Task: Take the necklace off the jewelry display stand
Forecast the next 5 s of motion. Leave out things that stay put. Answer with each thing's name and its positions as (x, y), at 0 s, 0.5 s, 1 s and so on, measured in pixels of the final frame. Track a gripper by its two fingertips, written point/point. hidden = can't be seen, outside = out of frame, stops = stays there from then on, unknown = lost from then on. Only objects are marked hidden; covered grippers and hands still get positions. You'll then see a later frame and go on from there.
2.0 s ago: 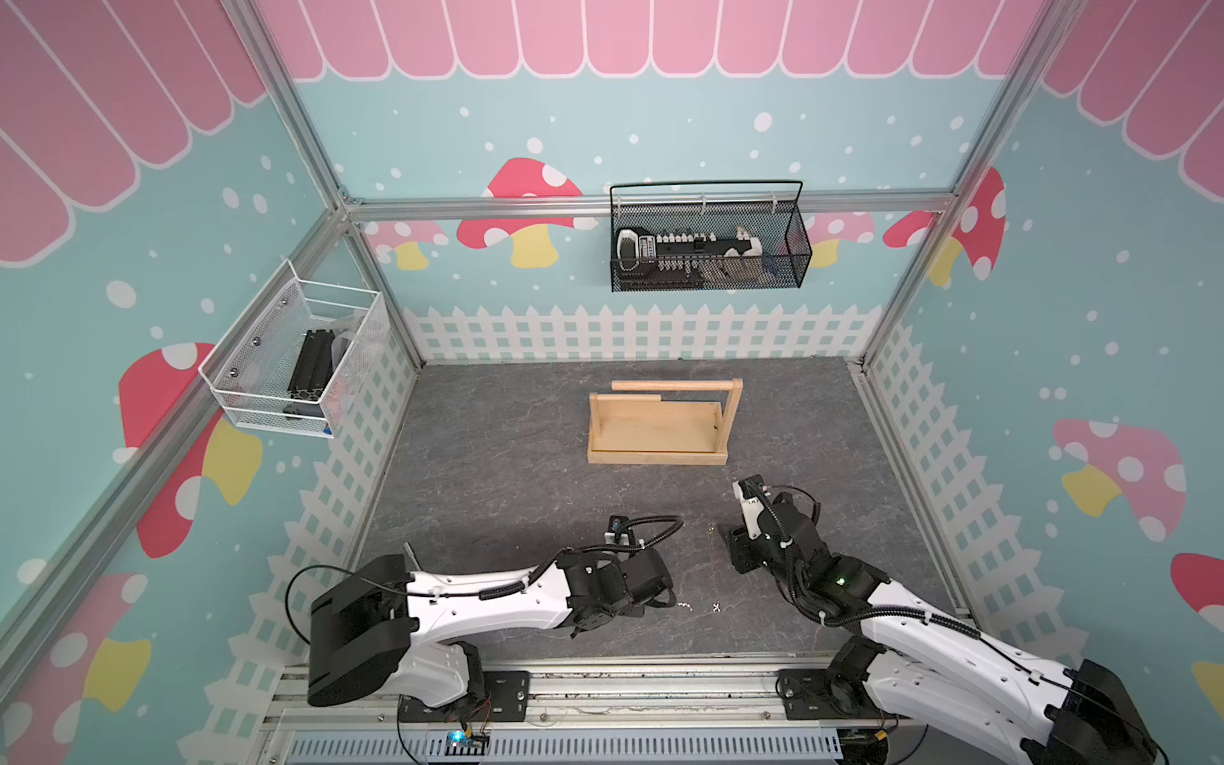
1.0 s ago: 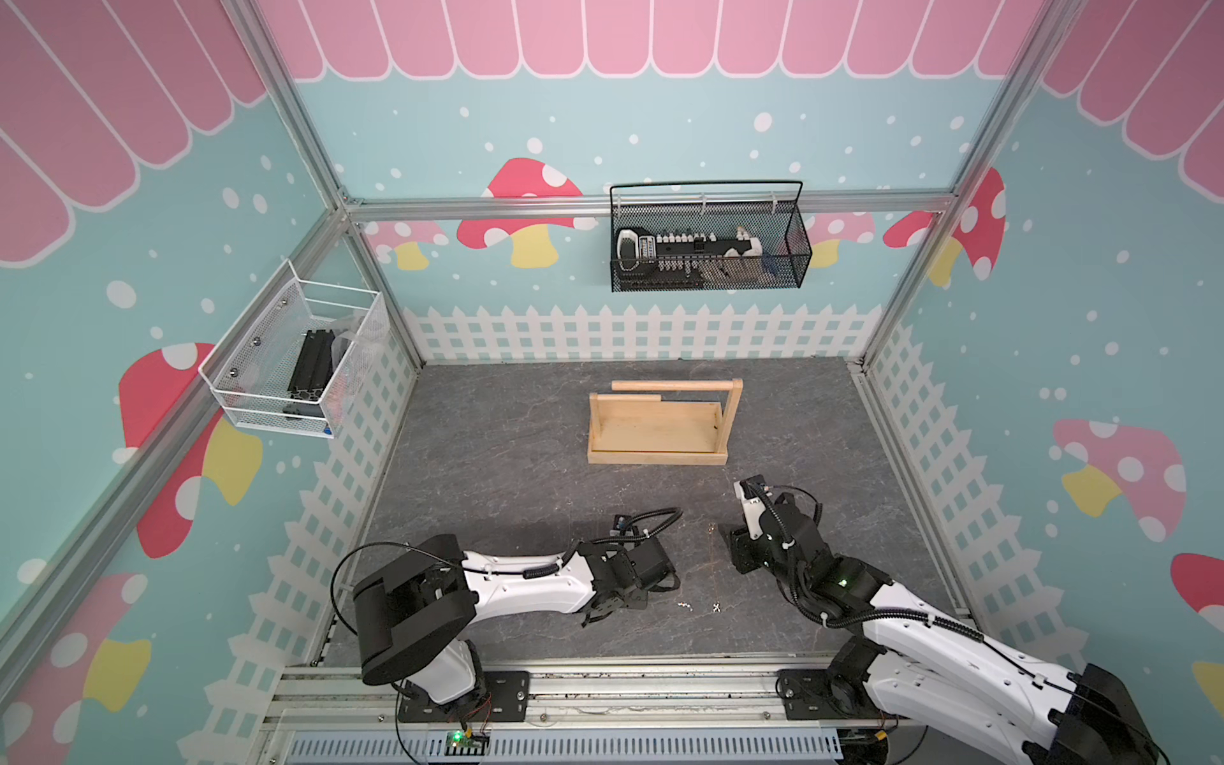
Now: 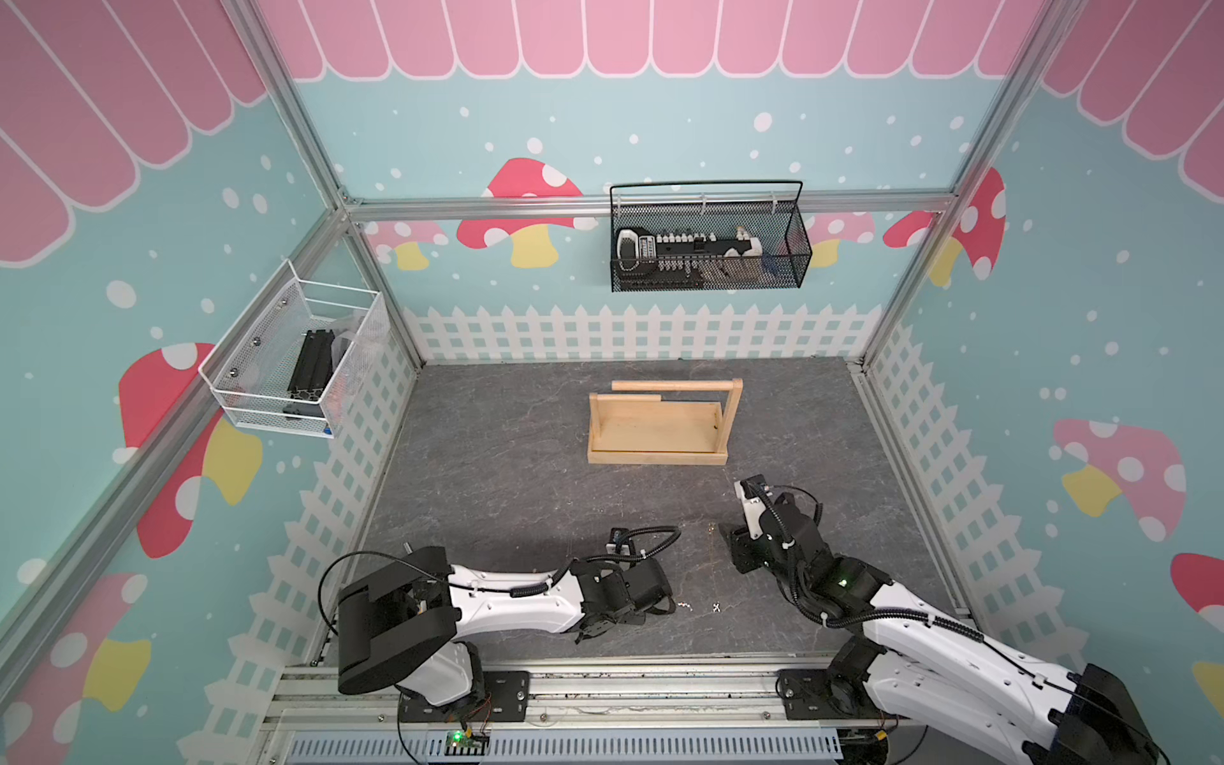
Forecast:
robot's left gripper: (622, 596)/(629, 597) (620, 601)/(630, 602) (616, 588)/(637, 591) (632, 582)/(653, 586) (642, 581)/(660, 584) (647, 584)/(660, 586) (646, 590)/(658, 592) (646, 594)/(656, 596) (650, 604)/(659, 606) (635, 602)/(657, 607) (650, 571)/(676, 576)

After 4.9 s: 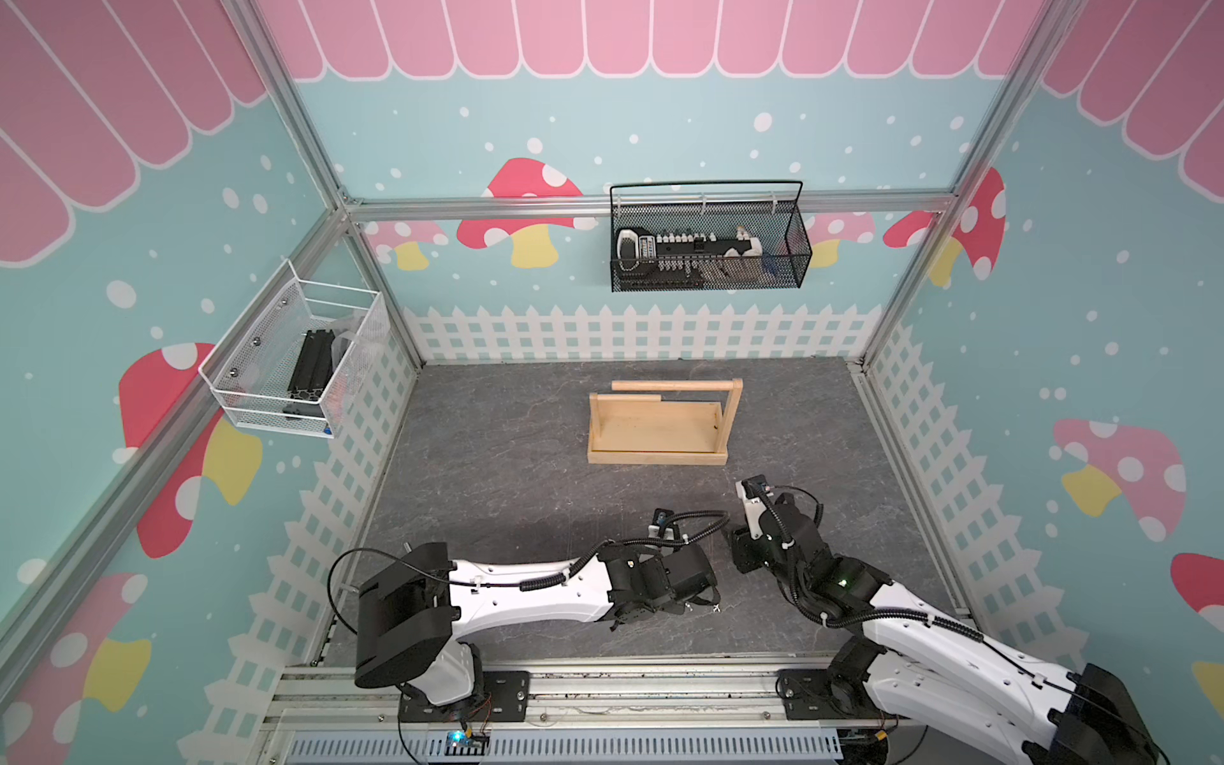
robot's left gripper: (651, 575)/(677, 581) (636, 538)/(661, 540) (621, 546)/(645, 550) (604, 554)/(627, 557) (601, 557)/(624, 561) (597, 558)/(620, 562) stops
robot's right gripper: (722, 526)/(744, 519) (723, 583)/(743, 576) (721, 590)/(744, 584) (723, 585)/(748, 582) (717, 591)/(739, 588) (706, 593)/(727, 590) (706, 593)/(727, 590) (714, 601)/(731, 597) (712, 603)/(723, 601) stops

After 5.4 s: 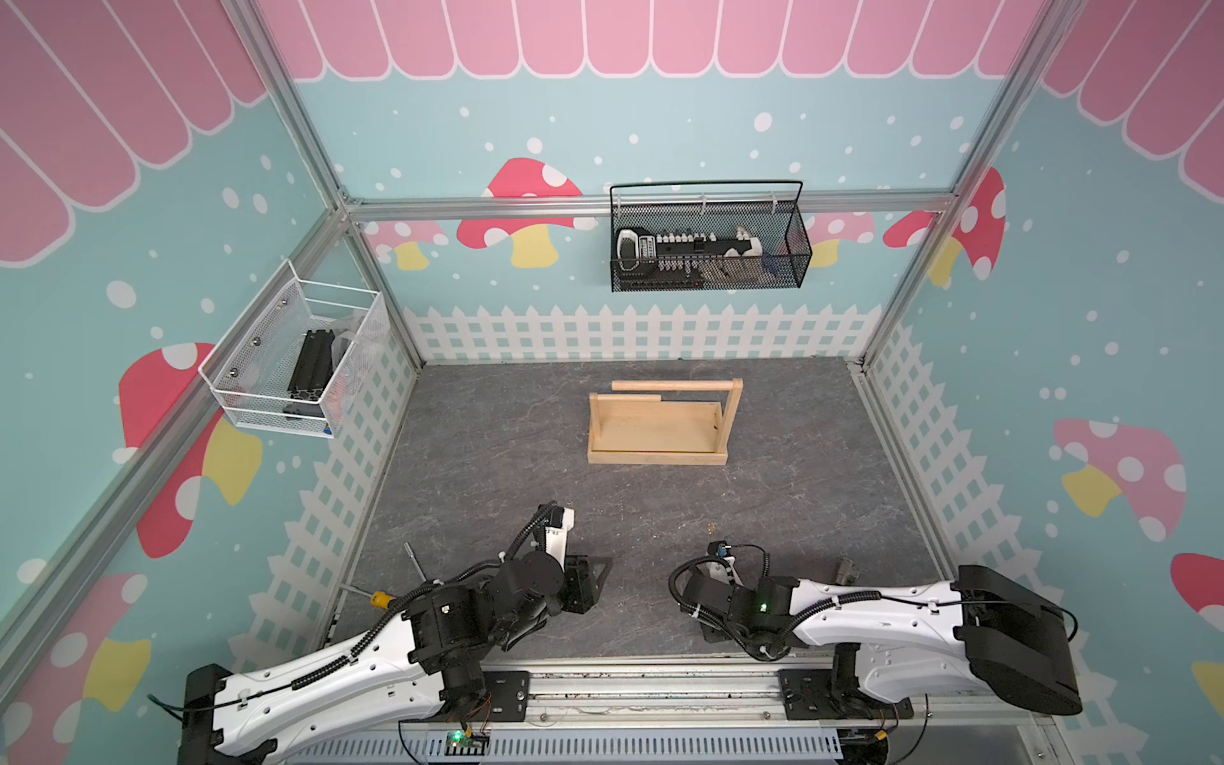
robot's right gripper: (713, 612)/(719, 611) (710, 606)/(728, 603) (728, 545)/(747, 541) (718, 567)/(736, 561) (689, 535)/(705, 531) (674, 526)/(688, 524) (676, 524)/(689, 523) (678, 523)/(684, 522) (676, 519)/(681, 519) (670, 512)/(680, 511) (669, 502)/(683, 500)

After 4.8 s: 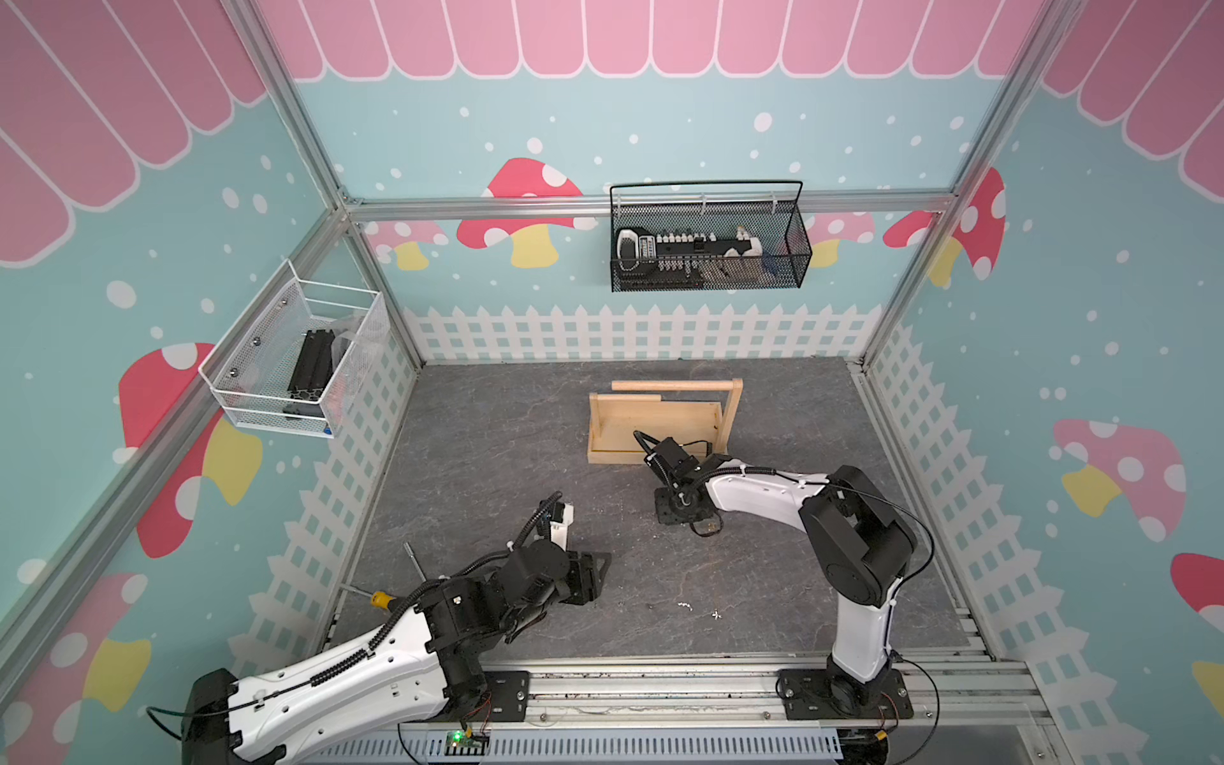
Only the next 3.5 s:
robot's left gripper: (578, 555)/(609, 558) (564, 545)/(608, 547) (477, 485)/(521, 464) (474, 471)/(522, 461) (472, 479)/(520, 478) (483, 446)/(528, 448) (487, 451)/(531, 453) unknown
robot's right gripper: (668, 512)/(682, 510) (699, 468)/(717, 465) (800, 482)/(854, 484) (805, 460)/(858, 466) (800, 468)/(851, 472) stops

